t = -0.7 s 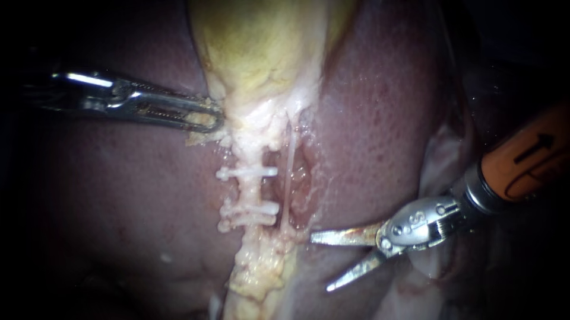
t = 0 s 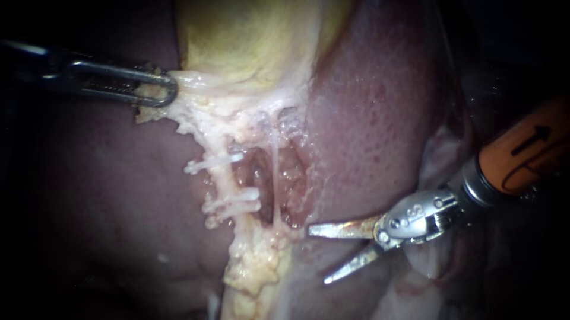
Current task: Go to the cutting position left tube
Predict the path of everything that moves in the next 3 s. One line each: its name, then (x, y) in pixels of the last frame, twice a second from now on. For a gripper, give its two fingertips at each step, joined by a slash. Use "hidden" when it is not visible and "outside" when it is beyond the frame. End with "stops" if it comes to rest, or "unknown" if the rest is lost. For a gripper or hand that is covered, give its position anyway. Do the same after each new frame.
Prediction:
white duct with clips: (225, 178) (226, 178) (227, 179) (226, 180) (219, 179) (215, 178) (210, 184)
right gripper: (307, 230)/(324, 282) (282, 210)/(295, 260) (256, 190)/(266, 237) (228, 174)/(234, 219) (193, 170)/(195, 216) (169, 167)/(173, 211) (162, 175)/(163, 217)

